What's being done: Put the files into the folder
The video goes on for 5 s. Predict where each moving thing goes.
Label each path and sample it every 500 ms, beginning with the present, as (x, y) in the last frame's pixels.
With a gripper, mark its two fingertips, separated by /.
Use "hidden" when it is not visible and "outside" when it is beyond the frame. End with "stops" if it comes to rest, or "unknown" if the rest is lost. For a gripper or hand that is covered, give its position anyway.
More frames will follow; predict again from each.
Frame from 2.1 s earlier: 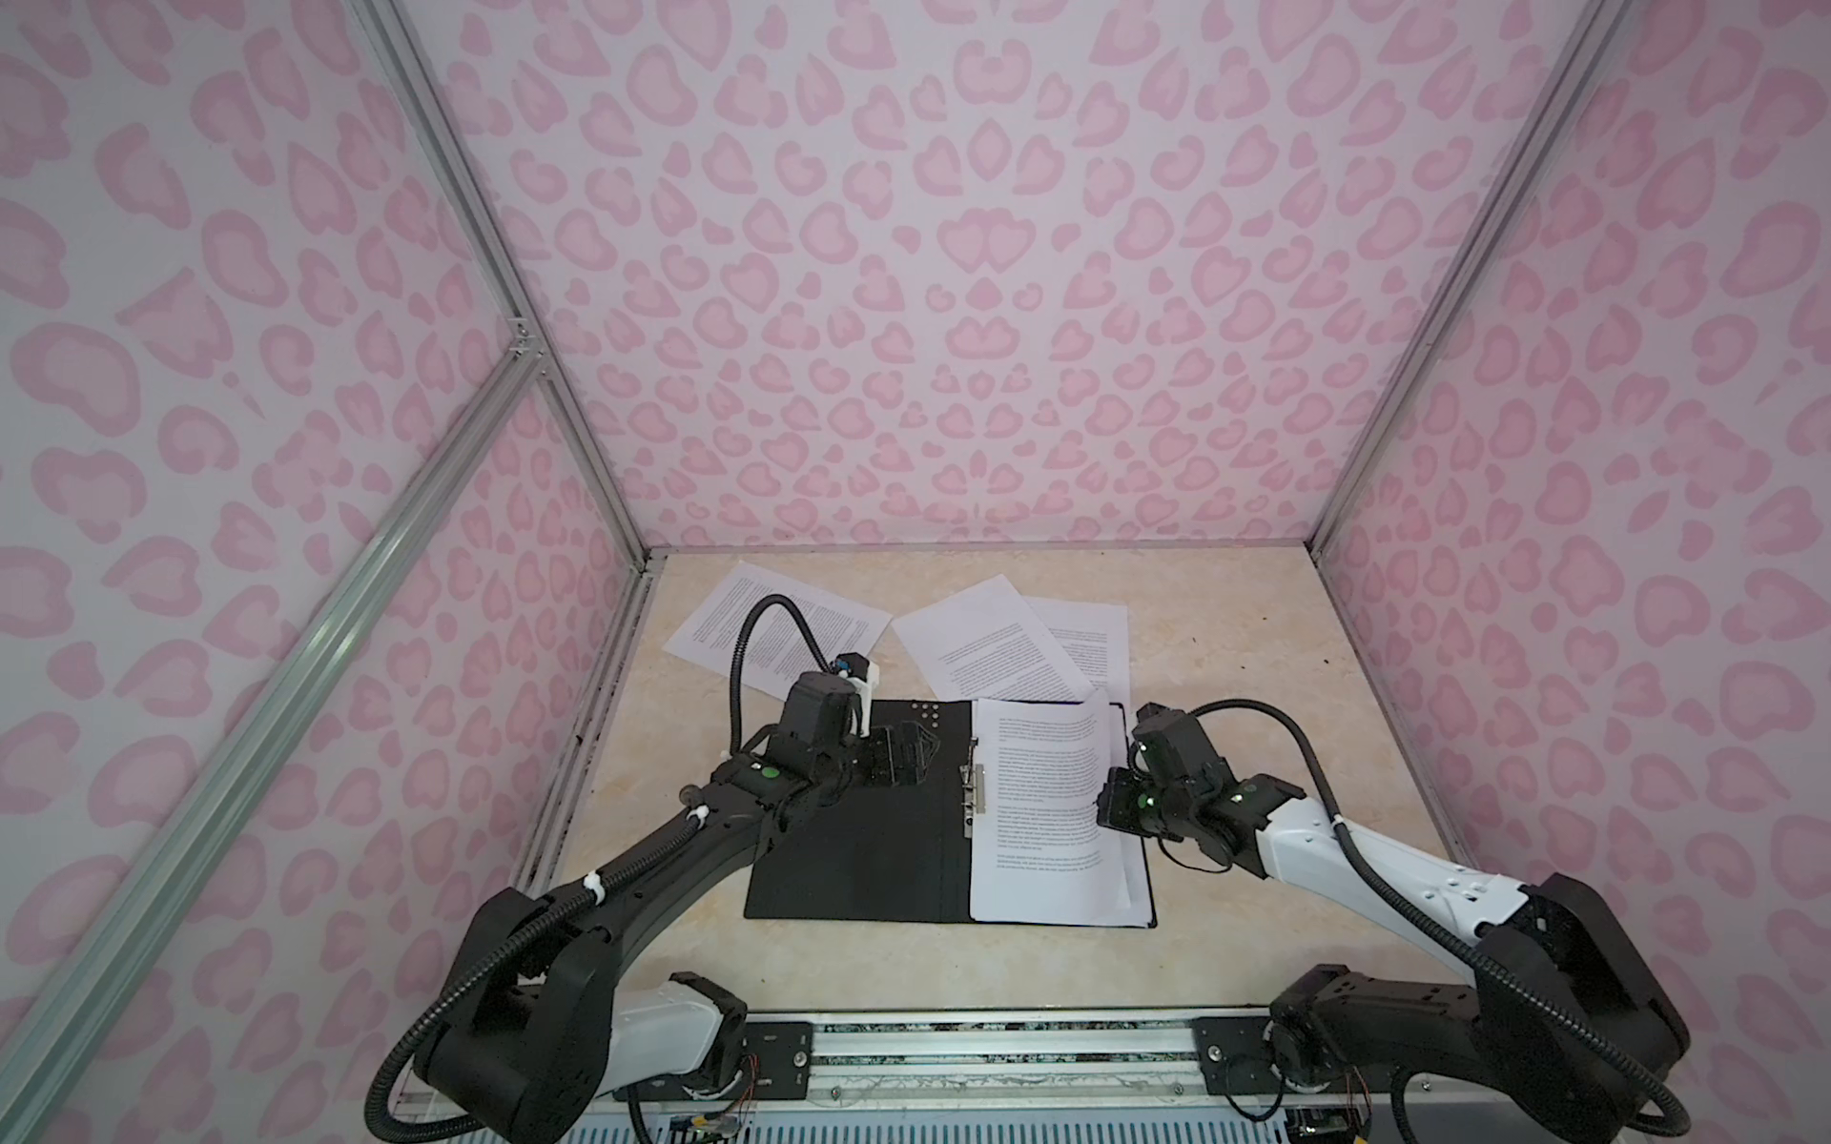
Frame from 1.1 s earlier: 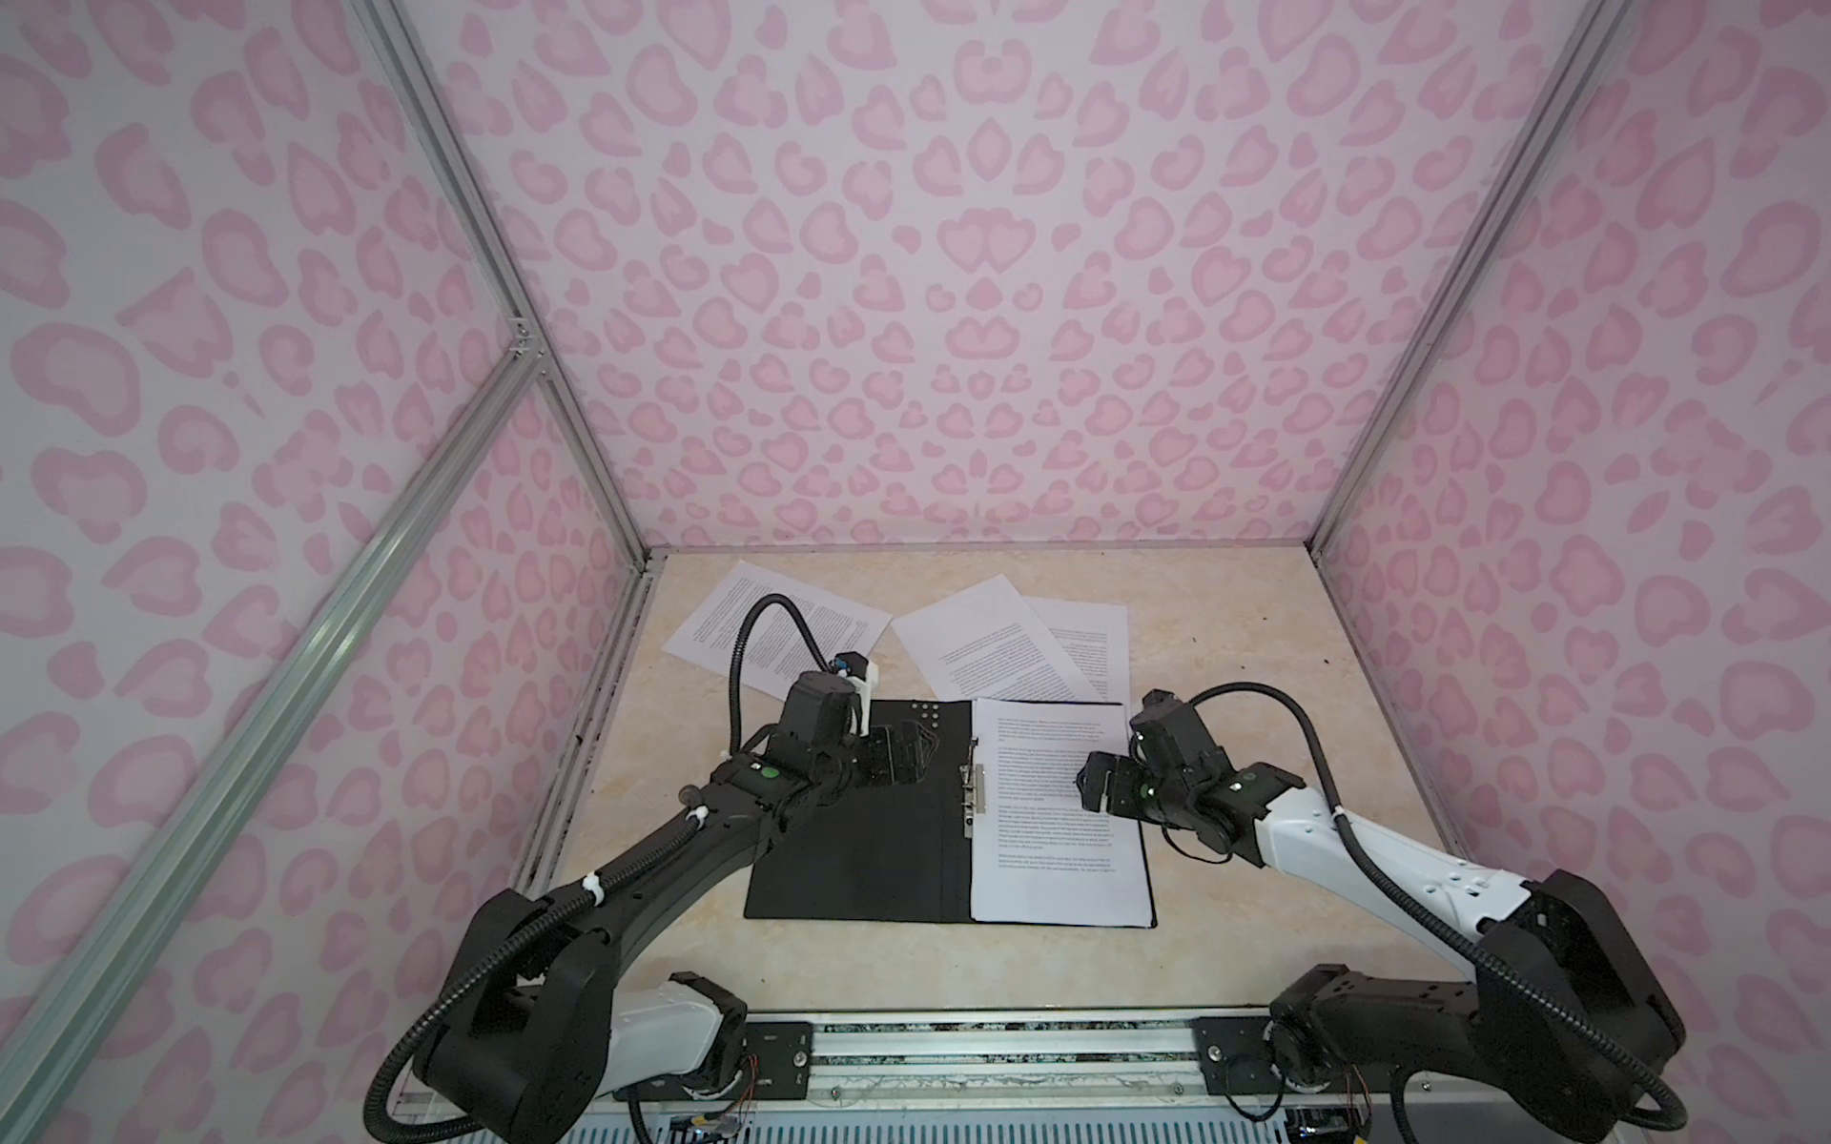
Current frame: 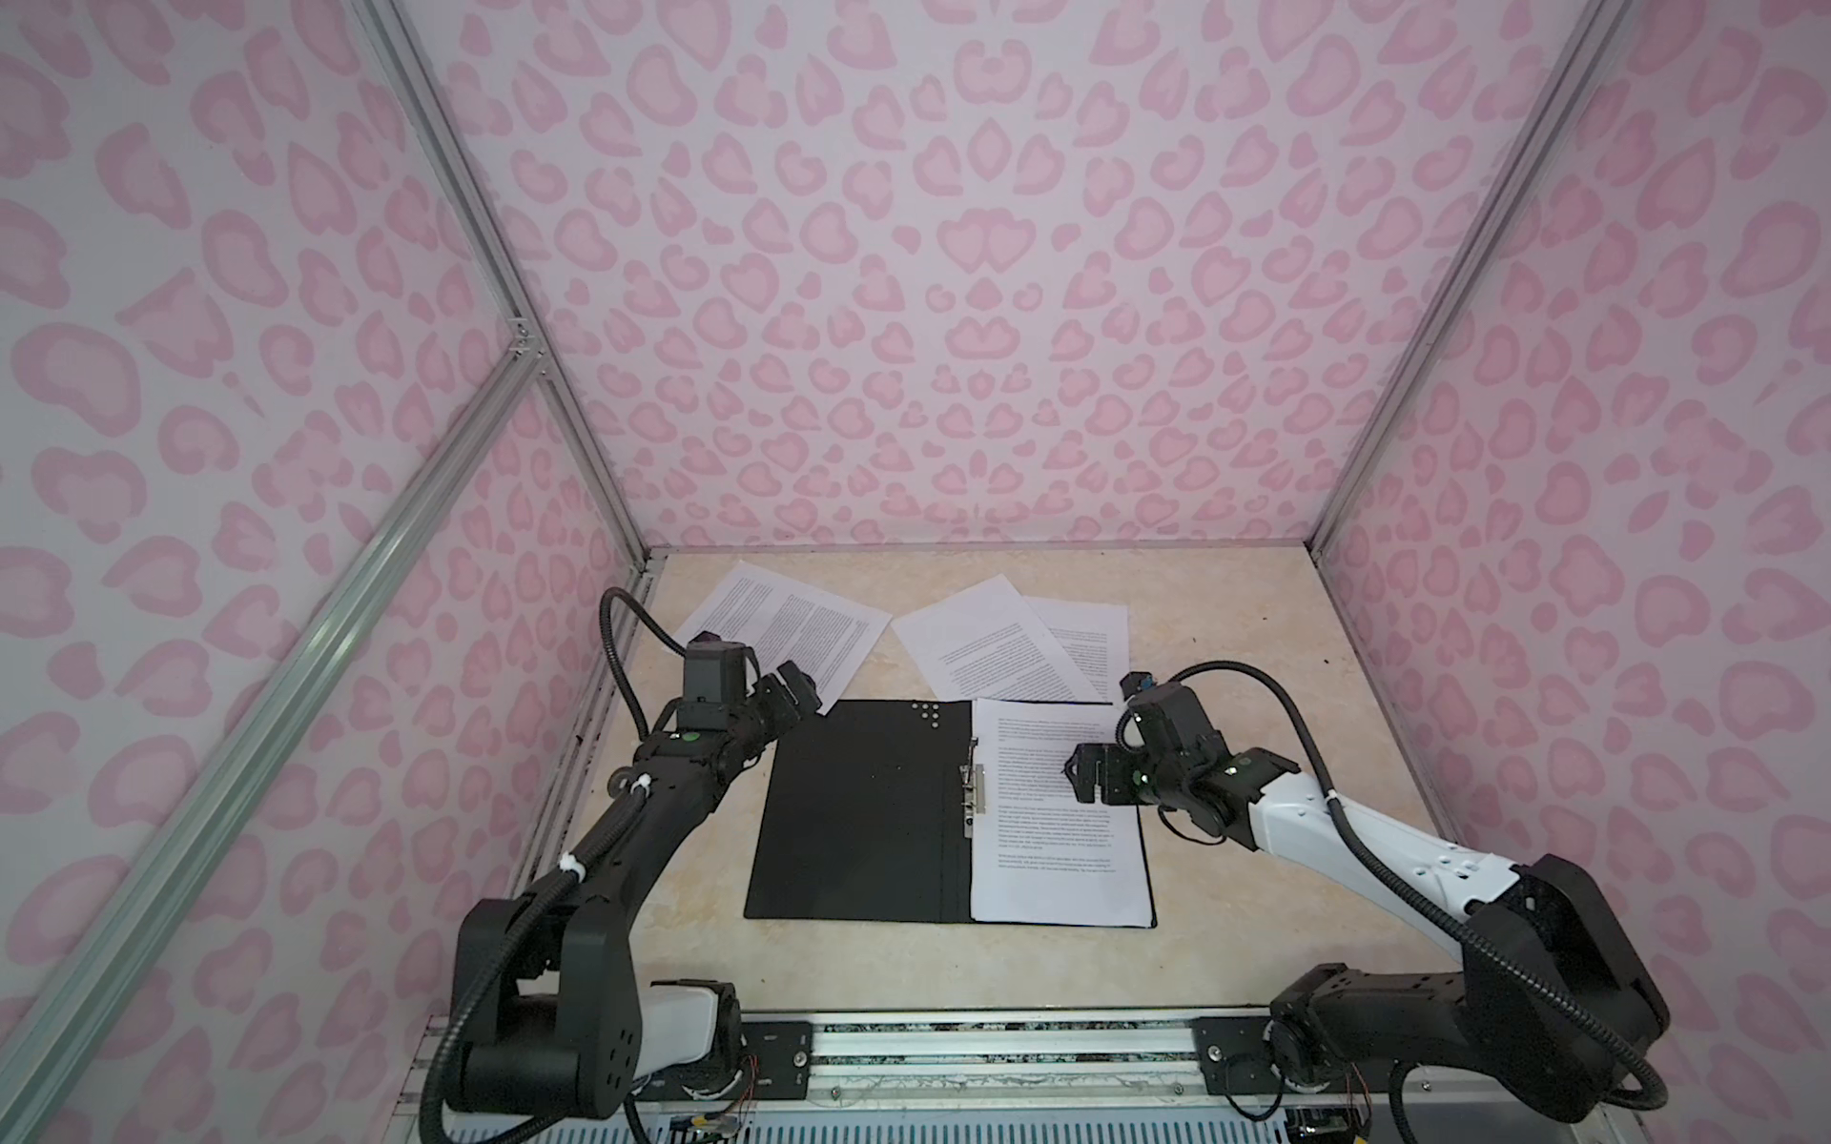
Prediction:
white printed sheet: (778, 632) (778, 632) (778, 632) (783, 625) (790, 617) (797, 615) (799, 615) (805, 615) (839, 619) (872, 622) (887, 623)
robot's left gripper: (754, 719)/(809, 680) (748, 710)/(790, 663) (762, 693)/(795, 647) (774, 680)/(794, 635) (788, 655)/(799, 614) (786, 608)/(806, 569) (745, 611)/(785, 572) (775, 630)/(814, 591) (856, 636)/(896, 600) (862, 637)/(908, 606) (833, 630)/(880, 602)
robot's right gripper: (1067, 768)/(1131, 768) (1079, 775)/(1141, 773) (1083, 768)/(1144, 766) (1083, 769)/(1144, 768) (1080, 773)/(1141, 771) (1079, 775)/(1141, 773) (1081, 774)/(1145, 773) (1083, 769)/(1145, 770) (1098, 758)/(1158, 768) (1075, 715)/(1131, 728) (991, 624)/(1039, 634)

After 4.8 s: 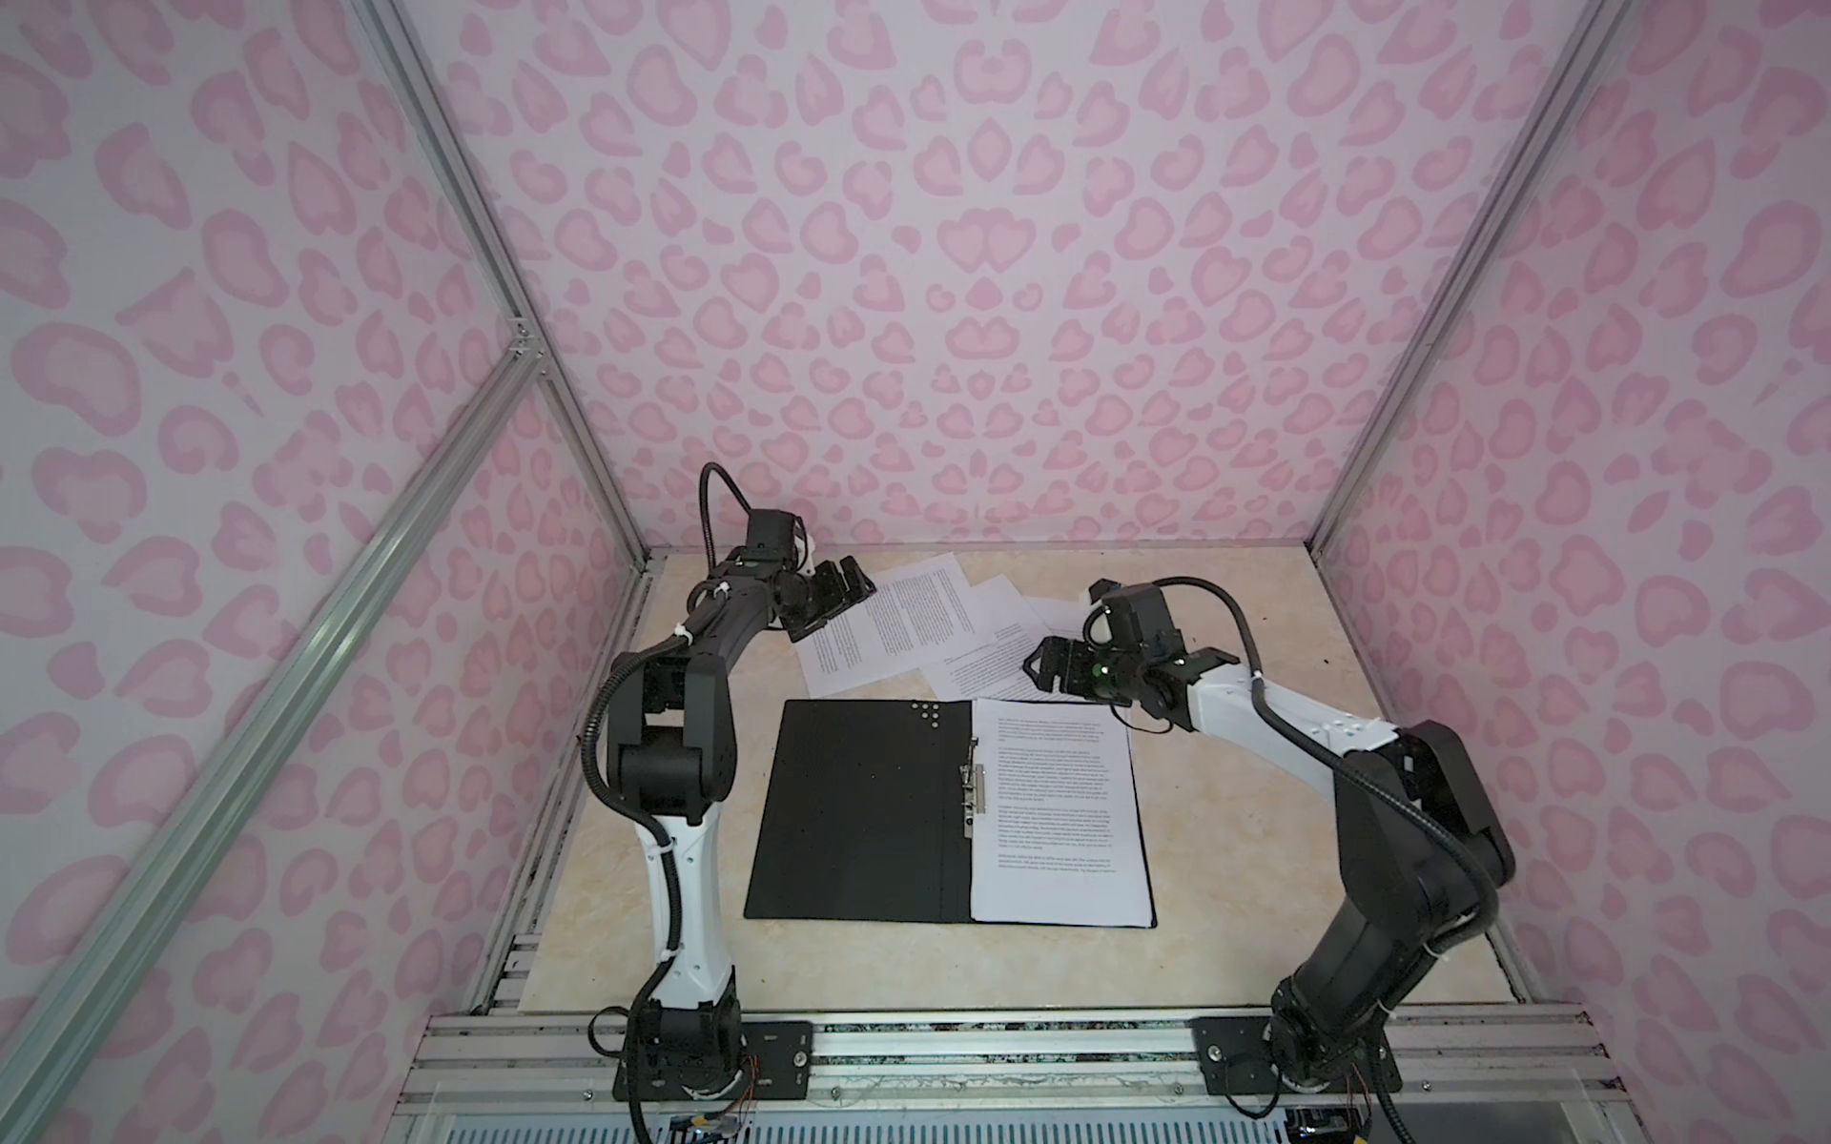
white printed sheet: (887, 623) (887, 623) (896, 618) (904, 613) (909, 614) (912, 617) (917, 607) (934, 555) (980, 658) (1044, 781) (1084, 801)
robot's left gripper: (829, 616)/(877, 586) (833, 649)/(879, 620) (844, 643)/(888, 615) (851, 641)/(892, 613) (852, 642)/(890, 613) (854, 642)/(890, 612) (859, 643)/(892, 610) (836, 604)/(875, 566) (810, 713)/(866, 698) (820, 750)/(870, 748) (832, 750)/(880, 750)
robot's right gripper: (1026, 664)/(1079, 675) (973, 600)/(1015, 613) (948, 609)/(986, 627) (928, 590)/(963, 621) (923, 589)/(950, 622) (929, 611)/(942, 631) (930, 609)/(931, 611) (931, 528)/(933, 530) (986, 632)/(988, 632) (1094, 757)/(1097, 757) (1130, 763)/(1133, 763)

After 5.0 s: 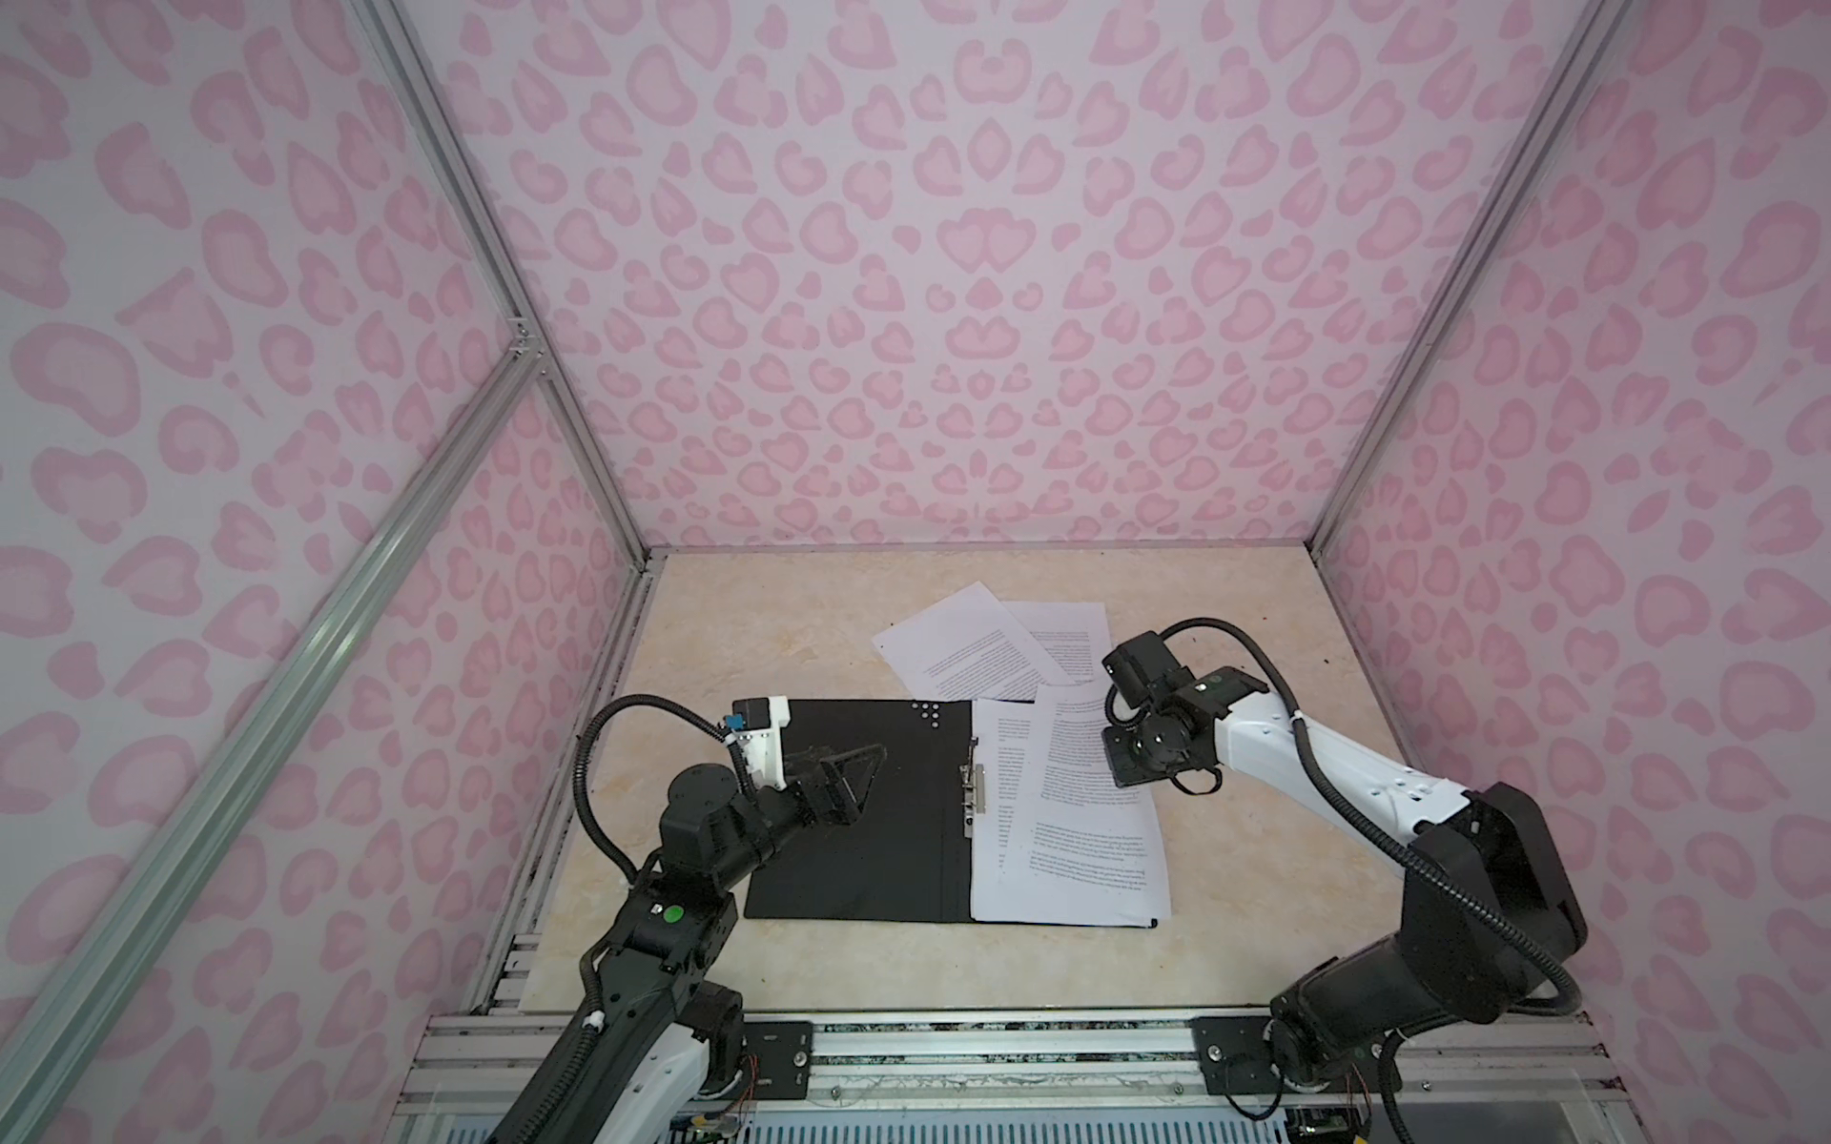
robot's left gripper: (832, 750)/(880, 750) (881, 762)/(925, 769) (901, 768)/(948, 777) (905, 768)/(952, 778) (904, 767)/(952, 776) (904, 766)/(952, 775) (905, 766)/(953, 774) (904, 766)/(952, 775) (893, 762)/(944, 771) (877, 749)/(935, 752) (917, 664)/(974, 653)
robot's right gripper: (1130, 763)/(1133, 763) (1113, 763)/(1116, 762) (1103, 766)/(1105, 765) (1085, 764)/(1087, 763) (1079, 772)/(1081, 771) (1078, 772)/(1080, 771) (1067, 776)/(1095, 770) (1073, 769)/(1125, 758) (1111, 743)/(1184, 740) (1128, 715)/(1197, 724) (1100, 656)/(1150, 675)

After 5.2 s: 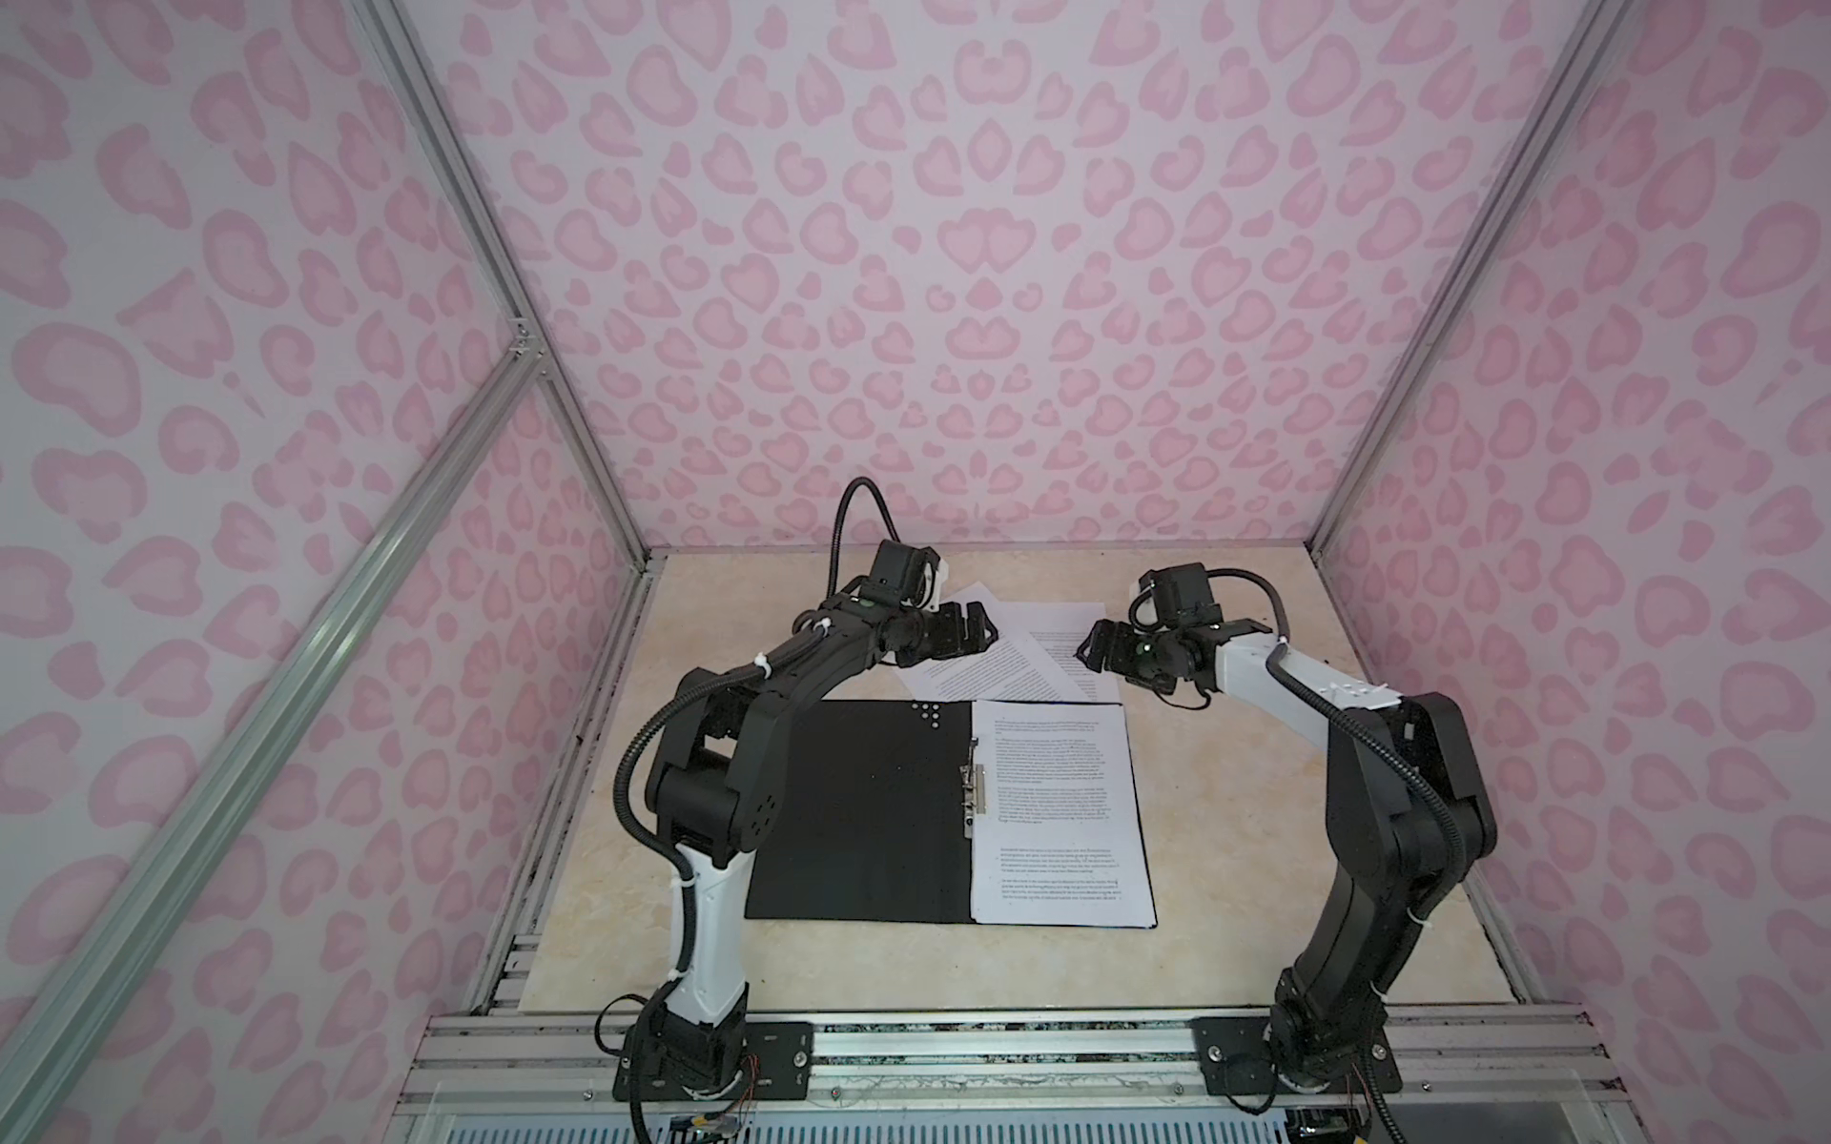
white printed sheet: (973, 661) (973, 661) (970, 649) (960, 642) (957, 633) (956, 624) (961, 621) (978, 621) (996, 622) stops
white printed sheet: (1053, 658) (1053, 658) (1053, 652) (1037, 633) (1025, 622) (1014, 613) stops
robot's left gripper: (944, 644)/(997, 633) (949, 660)/(998, 645) (942, 651)/(986, 633) (925, 646)/(967, 622) (915, 641)/(958, 618) (909, 653)/(953, 631) (908, 651)/(950, 626) (918, 649)/(960, 624) (942, 651)/(985, 631) stops
robot's right gripper: (1078, 653)/(1125, 669) (1034, 672)/(1079, 682) (1009, 654)/(1051, 664) (996, 594)/(1035, 605) (1017, 644)/(1061, 653) (1008, 649)/(1050, 659) (1013, 616)/(1055, 628) (1031, 652)/(1074, 669) (1051, 639)/(1089, 663) (1063, 634)/(1100, 661) (1065, 646)/(1104, 671)

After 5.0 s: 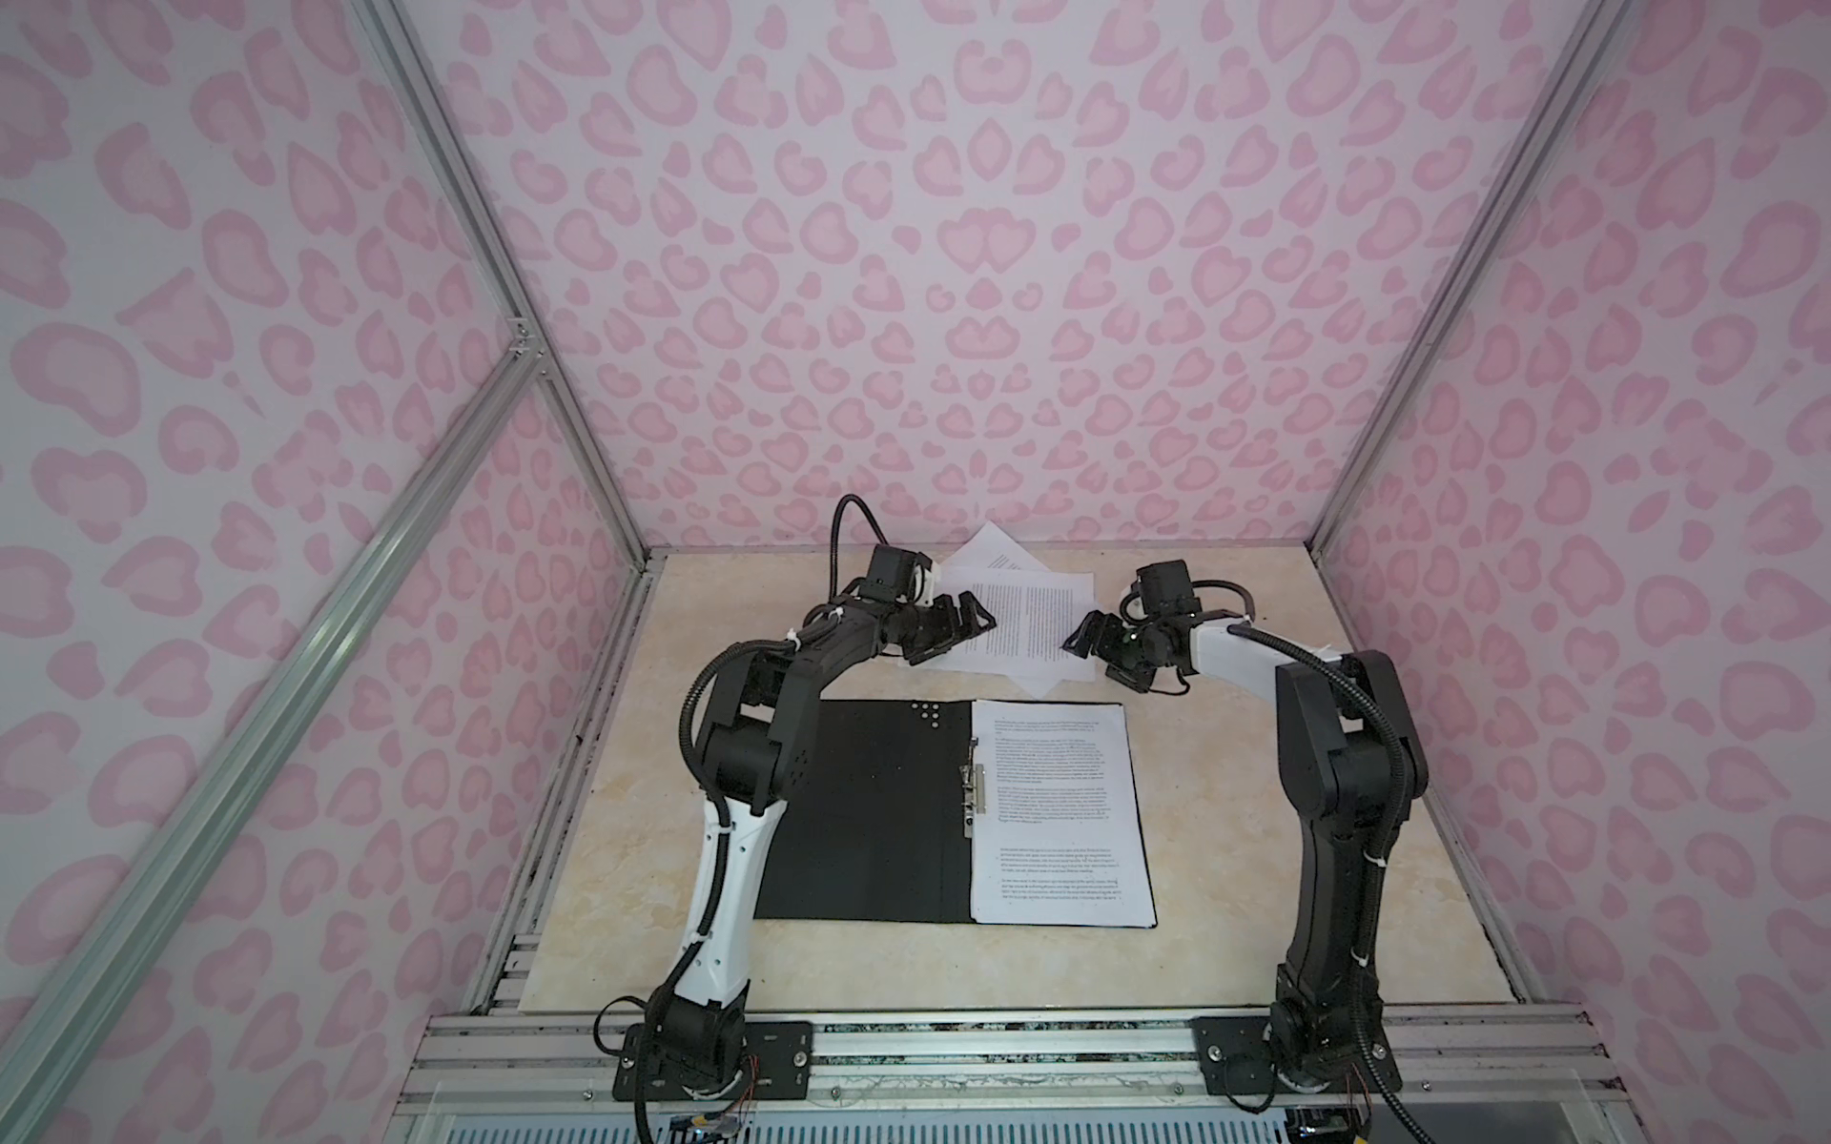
white printed sheet: (1010, 623) (1013, 623) (1017, 623) (1021, 623) (1029, 621) (1037, 615) (1027, 678) (1049, 781) (1069, 799) stops
robot's left gripper: (951, 651)/(995, 630) (957, 654)/(1003, 635) (967, 661)/(1012, 639) (979, 668)/(1018, 643) (976, 671)/(1016, 641) (939, 641)/(987, 618) (867, 721)/(928, 725) (848, 732)/(911, 737) (862, 737)/(924, 741) stops
robot's right gripper: (1065, 646)/(1104, 670) (1045, 636)/(1081, 667) (1030, 615)/(1056, 647) (1024, 624)/(1036, 645) (1037, 631)/(1038, 633) (1038, 572)/(1038, 572) (1025, 675)/(1026, 675) (1107, 746)/(1109, 746) (1113, 764)/(1114, 764) (1092, 762)/(1094, 761) (1076, 773)/(1078, 772)

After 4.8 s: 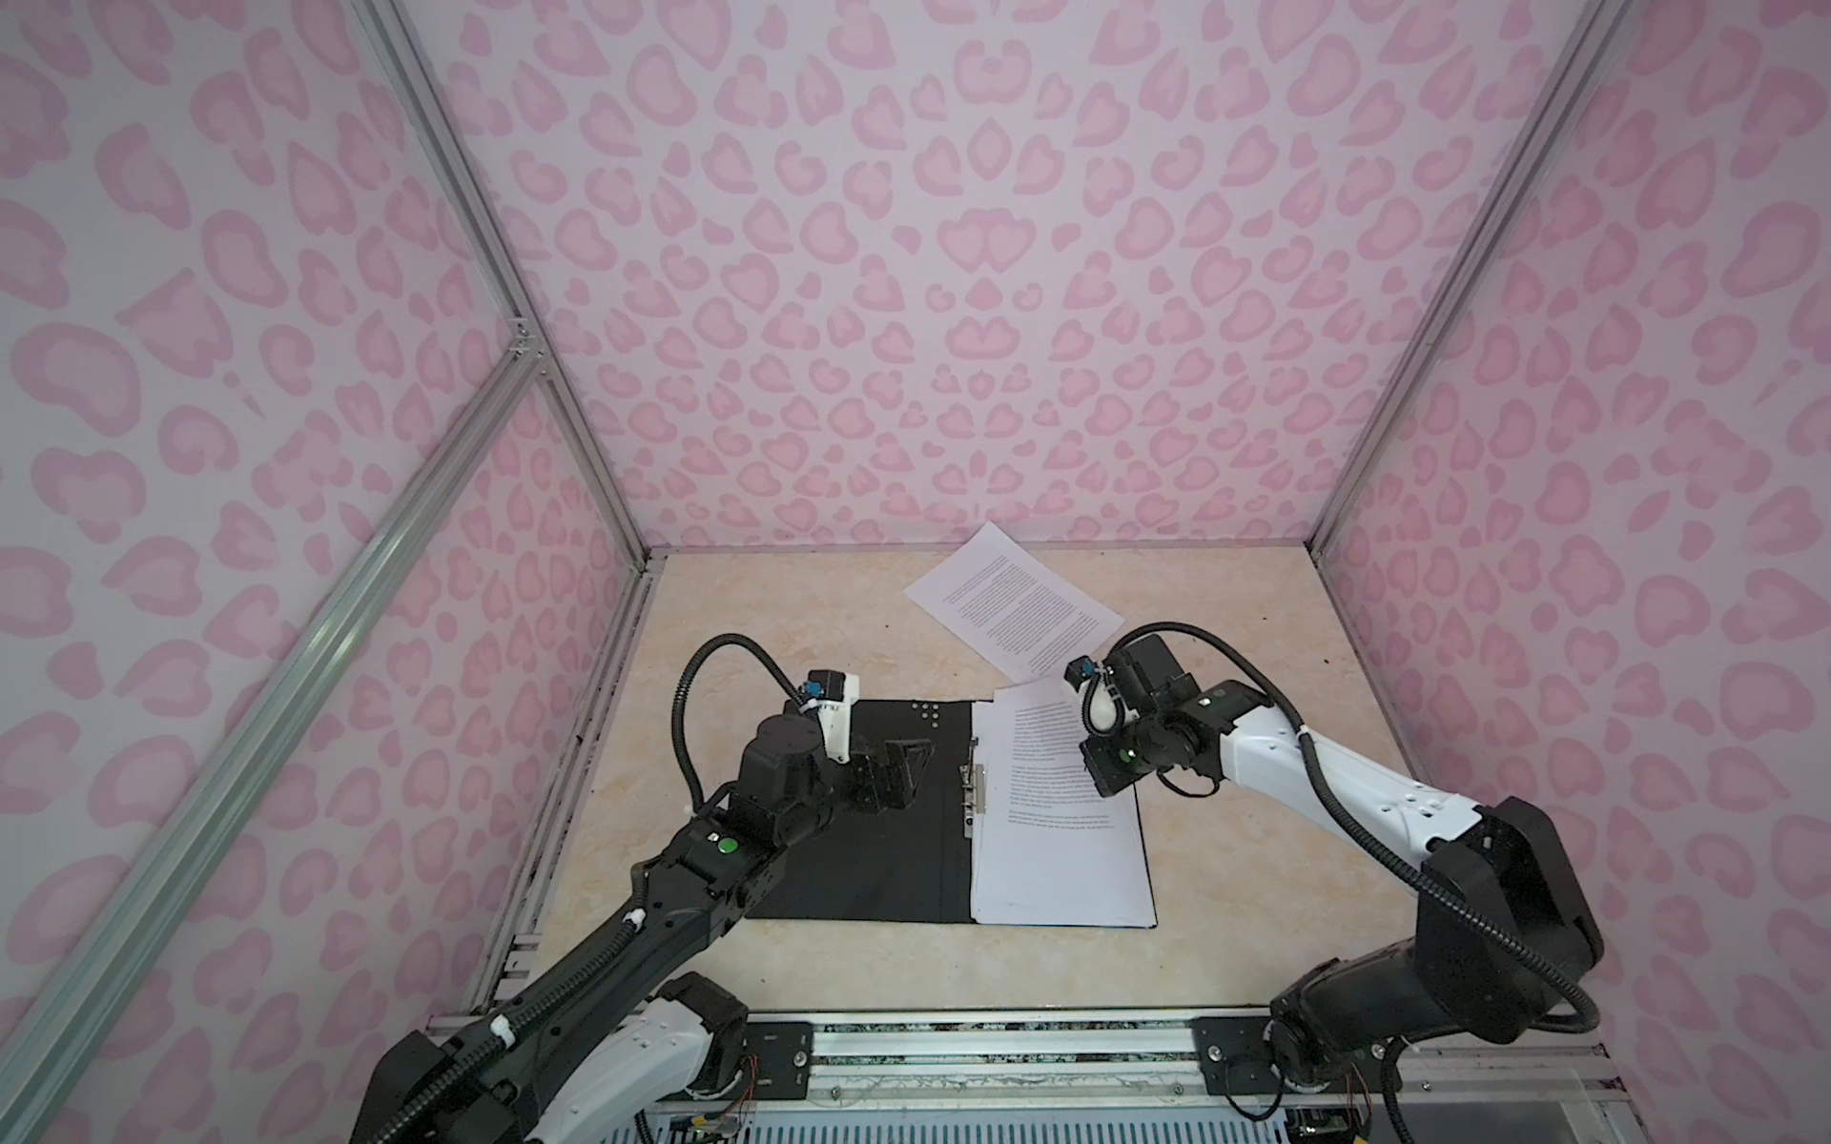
robot's left gripper: (867, 739)/(928, 744) (869, 740)/(930, 744) (870, 740)/(931, 744) (871, 740)/(932, 744) (872, 740)/(932, 744) (872, 740)/(933, 744) (872, 739)/(933, 743) (872, 740)/(933, 744) (872, 739)/(933, 743) (866, 735)/(928, 738) (893, 698)/(955, 699)
robot's right gripper: (1087, 764)/(1088, 763) (1074, 778)/(1075, 777) (1087, 772)/(1088, 771) (1090, 771)/(1091, 770) (1077, 774)/(1078, 773) (1072, 773)/(1100, 753) (1077, 767)/(1106, 750) (1081, 770)/(1110, 756) (1097, 752)/(1149, 738) (1141, 693)/(1210, 703) (1109, 616)/(1153, 634)

